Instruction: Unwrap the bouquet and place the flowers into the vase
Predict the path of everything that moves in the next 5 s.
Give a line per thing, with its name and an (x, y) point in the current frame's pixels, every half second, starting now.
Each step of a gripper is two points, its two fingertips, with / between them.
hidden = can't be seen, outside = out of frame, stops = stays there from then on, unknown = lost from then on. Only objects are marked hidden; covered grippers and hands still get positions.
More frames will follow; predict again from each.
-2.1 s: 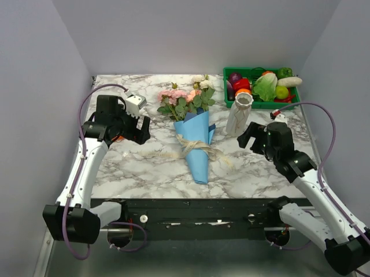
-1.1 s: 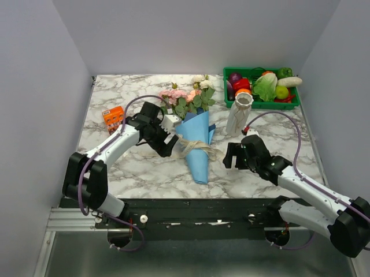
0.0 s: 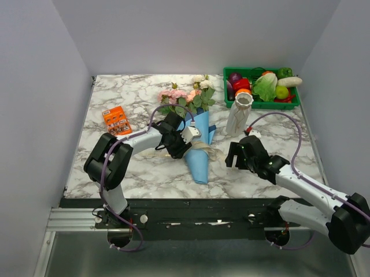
cream ribbon: (190, 151) (189, 150) (187, 150) (187, 149) (187, 149) (187, 150) (186, 150) (186, 149) (186, 148) (183, 151) (180, 156)
robot's left gripper: (178, 151)/(181, 158) (178, 155)/(178, 155) (174, 145)/(174, 145) (169, 145)/(179, 158) (162, 148)/(172, 161) (174, 152)/(183, 165) (184, 149)/(188, 155) (184, 149)/(184, 150) (175, 143)/(175, 143) (118, 126)/(118, 126) (123, 119)/(139, 128)
robot's right gripper: (227, 160)/(243, 161) (223, 160)/(239, 161) (219, 151)/(234, 151) (216, 154)/(229, 153) (216, 148)/(231, 146) (209, 149)/(224, 143) (210, 147)/(210, 147) (214, 145)/(214, 145) (230, 139)/(230, 139) (284, 137)/(284, 137) (285, 127)/(302, 142)

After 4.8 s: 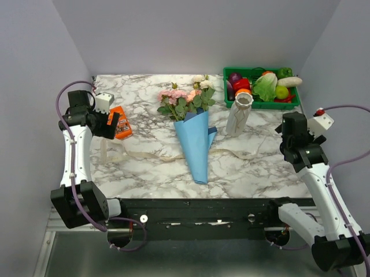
blue wrapping paper: (195, 143) (195, 143) (195, 143) (195, 143) (195, 143) (196, 144) (194, 145) (200, 144) (202, 145) (203, 147) (207, 147)
robot's left gripper: (95, 128)/(114, 134) (161, 116)/(172, 129) (177, 122)/(182, 132) (178, 123)/(183, 133) (177, 117)/(182, 128) (176, 125)/(179, 132) (177, 126)/(177, 126) (180, 112)/(180, 112) (175, 112)/(180, 120) (178, 121)/(184, 128) (176, 133)/(176, 133)
robot's right gripper: (288, 127)/(304, 143) (283, 123)/(301, 138) (273, 126)/(290, 135) (269, 124)/(285, 132) (266, 123)/(281, 130) (266, 123)/(281, 130) (266, 124)/(280, 130) (267, 122)/(280, 129) (265, 123)/(281, 131) (249, 129)/(267, 134) (234, 134)/(255, 136)

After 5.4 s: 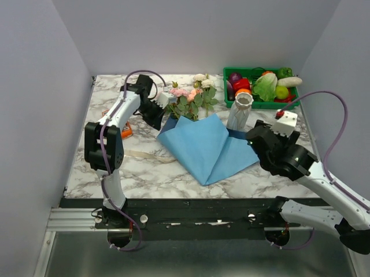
blue wrapping paper: (210, 148) (213, 148) (213, 148) (213, 148) (212, 148) (206, 150) (199, 154) (195, 156) (195, 156) (195, 156) (195, 159)
robot's left gripper: (160, 129)/(160, 129) (140, 119)/(149, 125) (138, 118)/(148, 124) (137, 116)/(146, 124) (134, 115)/(145, 122) (119, 91)/(140, 99) (129, 102)/(148, 109) (160, 129)/(172, 135) (166, 135)/(176, 139) (173, 143)/(174, 143) (181, 139)/(181, 139)
robot's right gripper: (258, 133)/(281, 141) (216, 136)/(236, 136) (213, 145)/(228, 151) (206, 148)/(216, 154) (195, 143)/(202, 146) (161, 166)/(169, 160) (166, 183)/(174, 167) (217, 147)/(230, 139) (224, 147)/(237, 142) (230, 143)/(240, 139) (235, 139)/(243, 135)

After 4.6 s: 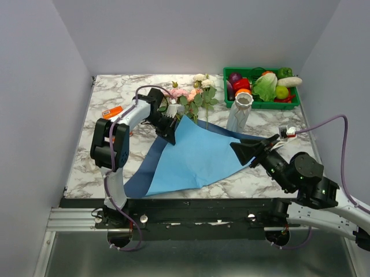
blue wrapping paper: (195, 156) (195, 160) (194, 164) (195, 171) (199, 180) (201, 186) stops
pink rose stem: (186, 119) (186, 119) (186, 119) (186, 119) (186, 119) (186, 119) (186, 119) (186, 119) (184, 119) (182, 93) (220, 50)
robot's left gripper: (175, 144)/(175, 144) (187, 142)/(187, 142) (193, 177)/(193, 177) (218, 171)/(210, 199) (188, 127)/(194, 152) (141, 123)/(157, 133) (134, 140)/(150, 147) (133, 138)/(149, 146) (133, 137)/(149, 144) (132, 136)/(148, 144) (128, 134)/(145, 140)
robot's right gripper: (231, 142)/(240, 138) (241, 134)/(250, 131) (246, 126)/(257, 123) (221, 151)/(228, 148) (225, 167)/(239, 161) (205, 131)/(216, 127) (190, 128)/(197, 126) (188, 132)/(193, 130) (190, 133)/(190, 133) (190, 119)/(190, 119) (215, 67)/(215, 67)

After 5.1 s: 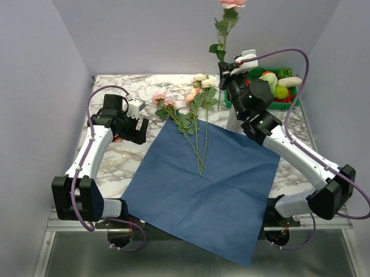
pink rose stem: (226, 43) (256, 40) (258, 50) (256, 68) (253, 98) stops
pink rose stem: (178, 126) (178, 126) (178, 126) (178, 126) (178, 126) (178, 126) (178, 126) (180, 112) (183, 89) (186, 66) (181, 103)
peach rose stem: (196, 124) (196, 124) (196, 124) (196, 124) (196, 124) (196, 124) (196, 124) (196, 122) (197, 117) (197, 113) (198, 134)
robot's right gripper: (222, 61)/(222, 61) (258, 49)/(258, 49) (252, 71)/(252, 71) (243, 83)/(256, 82) (219, 111)/(237, 104) (187, 131)/(201, 122) (175, 137)/(186, 129) (179, 135)/(186, 131) (180, 128)/(180, 128) (188, 85)/(188, 85) (192, 123)/(192, 123)

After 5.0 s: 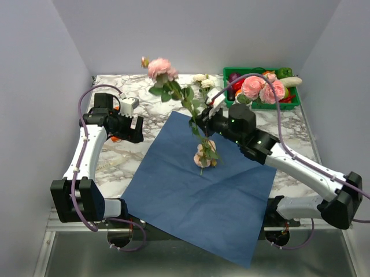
pink rose stem: (182, 102) (175, 127) (173, 150) (173, 150) (170, 136) (165, 119) (175, 93) (228, 49) (248, 41) (245, 47) (230, 73)
peach rose stem: (199, 134) (173, 145) (160, 158) stops
robot's left gripper: (127, 133)/(143, 139) (127, 133)/(143, 139) (126, 134)/(142, 140) (124, 133)/(141, 140) (123, 133)/(139, 140) (120, 126)/(137, 134) (117, 125)/(134, 131) (119, 125)/(135, 131) stops
robot's right gripper: (193, 119)/(193, 119) (183, 137)/(186, 134) (182, 143)/(185, 140) (162, 138)/(168, 132) (163, 149)/(169, 143) (162, 138)/(162, 137) (173, 94)/(173, 94) (231, 52)/(231, 52) (248, 37)/(248, 37) (246, 40)/(247, 40) (231, 56)/(250, 53)

